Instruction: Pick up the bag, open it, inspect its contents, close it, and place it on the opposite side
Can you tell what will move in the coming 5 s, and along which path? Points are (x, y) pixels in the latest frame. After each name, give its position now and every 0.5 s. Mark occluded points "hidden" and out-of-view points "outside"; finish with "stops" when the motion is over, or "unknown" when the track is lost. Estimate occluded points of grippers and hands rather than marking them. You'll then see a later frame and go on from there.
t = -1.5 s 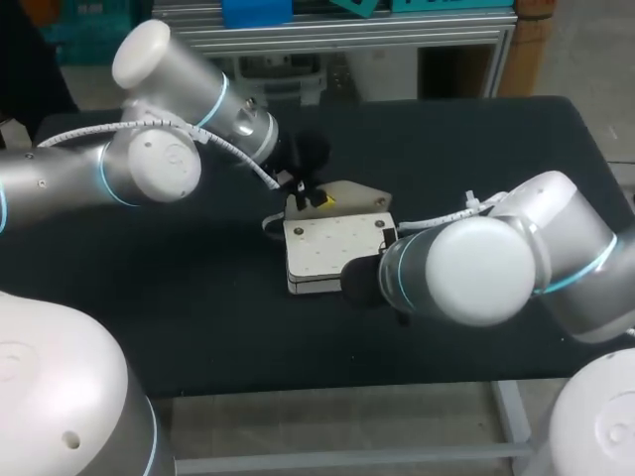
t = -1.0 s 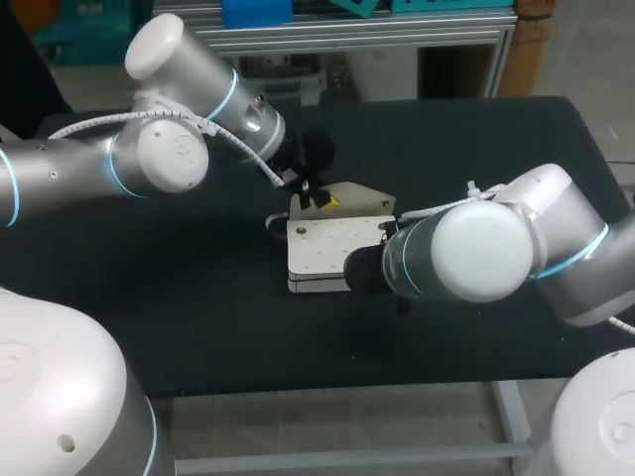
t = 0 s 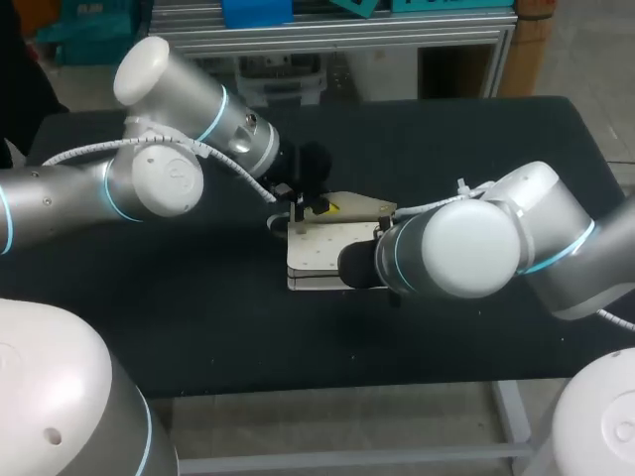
robot's left gripper: (332, 205) (332, 231) (328, 223) (323, 212) (325, 222) (323, 246) (322, 234) stops

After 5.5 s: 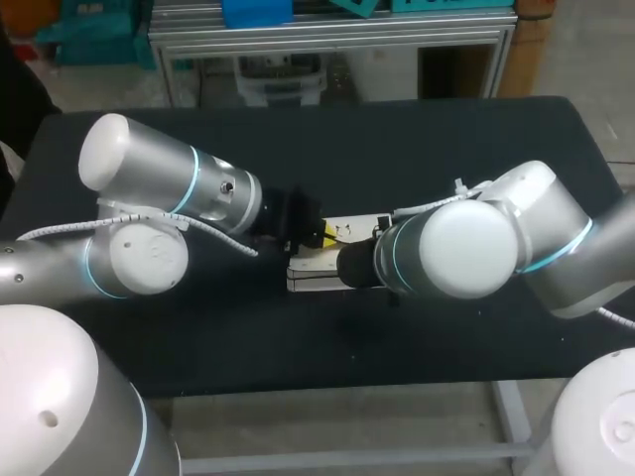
robot's left gripper: (328, 237) (324, 238) (329, 248) (319, 242) (322, 245) (320, 237) (312, 229) (304, 215) (297, 212) (293, 210) (277, 203)
robot's right gripper: (375, 261) (375, 260) (375, 261) (374, 260) (375, 261) (374, 261) (370, 255) (392, 223) (395, 201) (395, 183) (406, 171)

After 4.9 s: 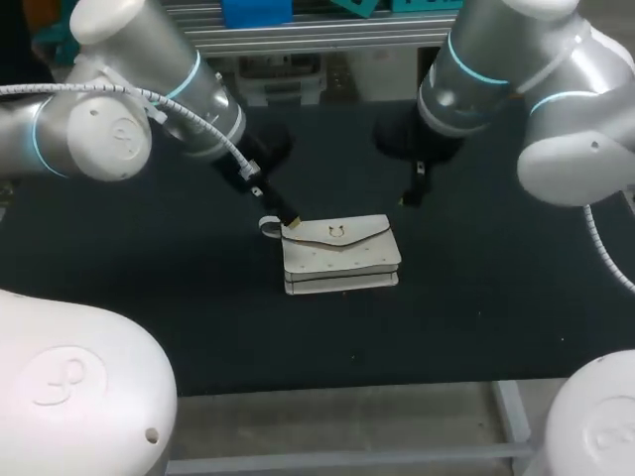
robot's left gripper: (281, 206) (269, 196) (276, 193) (272, 196) (273, 200) (275, 209) (276, 211) (278, 211) (277, 214) (277, 227) (282, 233)
robot's right gripper: (406, 175) (410, 167) (410, 157) (413, 162) (418, 173) (428, 188) (426, 193) (424, 196) (416, 206) (403, 216) (390, 227)

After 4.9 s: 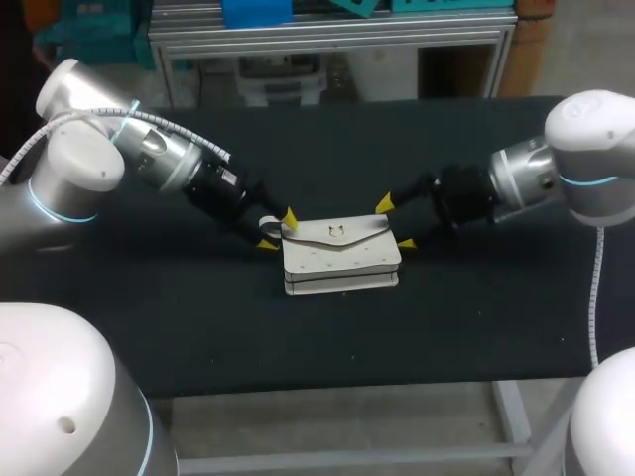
white flap handbag: (339, 254) (339, 253) (339, 252) (339, 252) (339, 252) (337, 249) (335, 247) (326, 240) (292, 220) (275, 210) (240, 196)
robot's left gripper: (281, 232) (286, 236) (287, 232) (286, 231) (288, 230) (283, 236) (287, 247) (275, 234) (235, 205) (229, 203) (191, 185)
robot's right gripper: (393, 227) (387, 228) (386, 228) (386, 226) (386, 227) (405, 216) (425, 206) (448, 195) (477, 179) (478, 182) (509, 158)

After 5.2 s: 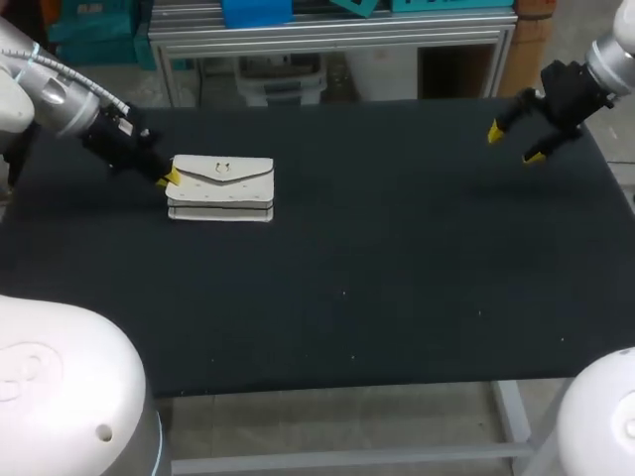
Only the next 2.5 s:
white flap handbag: (219, 187) (188, 172) (160, 163) (135, 153) (127, 150) (119, 148)
robot's left gripper: (171, 178) (138, 164) (111, 156) (86, 146) (72, 141) (60, 130)
robot's right gripper: (513, 147) (506, 134) stops

